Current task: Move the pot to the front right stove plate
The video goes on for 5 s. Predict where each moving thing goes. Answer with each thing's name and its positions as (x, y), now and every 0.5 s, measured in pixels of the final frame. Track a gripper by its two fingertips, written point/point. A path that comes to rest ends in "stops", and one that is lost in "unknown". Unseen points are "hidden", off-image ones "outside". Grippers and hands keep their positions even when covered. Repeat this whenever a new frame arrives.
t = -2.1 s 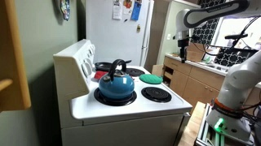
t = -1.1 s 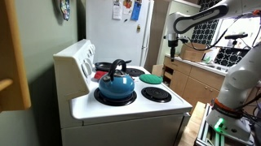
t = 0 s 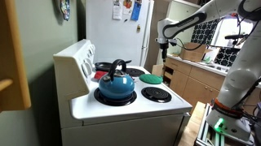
gripper: (165, 58)/(164, 62) (165, 58)/(164, 62) (153, 61)/(154, 66) (141, 64)/(143, 69) (138, 62)/(139, 67) (130, 62)/(131, 67) (127, 60)/(129, 65) (127, 59)/(129, 63) (126, 59)/(128, 63) (124, 62)/(126, 66) (123, 63)/(125, 66)

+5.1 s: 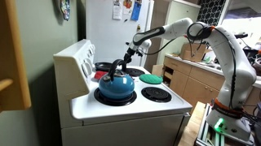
black frying pan: (109, 66) (109, 66) (111, 66) (113, 66) (116, 67) (119, 67) (122, 68) (125, 68) (128, 68) (130, 69) (132, 69)
gripper: (123, 64)/(125, 66) (124, 65)/(124, 66) (125, 65)/(126, 66) (129, 64)/(130, 65) (131, 66)/(132, 67) (134, 66)/(135, 67) (138, 66)/(138, 66) (140, 66)/(141, 67) (141, 66)/(143, 67) (143, 66)/(144, 67) (144, 65)/(146, 66)

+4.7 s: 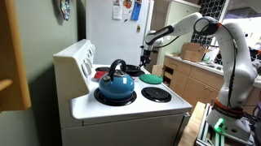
gripper: (143, 66)/(145, 67) (144, 66)/(146, 66) (144, 65)/(146, 67) (142, 60)/(147, 63) (146, 54)/(149, 56) (147, 54)/(150, 56) (155, 56)/(155, 56) (156, 59)/(157, 58) (162, 62)/(163, 59) (168, 66)/(168, 62) (165, 76)/(166, 72)

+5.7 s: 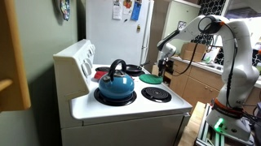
round green pot holder: (151, 79) (150, 78) (150, 74) (151, 69) (149, 67) (145, 65) (141, 63) (137, 62) (135, 62) stops
gripper: (160, 79)/(160, 76) (159, 78)/(159, 77) (159, 71)/(159, 70) (158, 62)/(158, 62) (157, 62)/(158, 61) (154, 60)/(154, 59) (149, 60)/(150, 59) (145, 58)/(146, 58) (143, 59)/(143, 59) (143, 61)/(143, 61) (142, 62)/(142, 62)

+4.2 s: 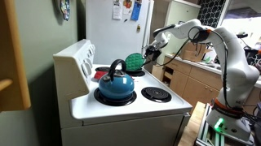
round green pot holder: (135, 62) (134, 63) (134, 64) (134, 65) (133, 67) (133, 66) (133, 65) (133, 65) (133, 66) stops
gripper: (143, 59)/(143, 59) (142, 61)/(142, 61) (142, 63)/(142, 63) (142, 66)/(143, 63) (141, 65)/(143, 61) (140, 64)/(141, 62) (138, 62)/(140, 61) (140, 60)/(142, 60) (140, 60)/(143, 61) (141, 66)/(143, 66) (140, 67)/(143, 67)

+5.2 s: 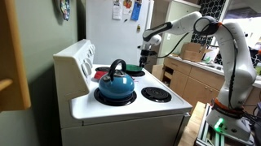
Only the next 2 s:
gripper: (140, 67)/(143, 67) (140, 68)/(142, 68) (139, 68)/(142, 68) (140, 58)/(144, 59) (142, 45)/(147, 47)

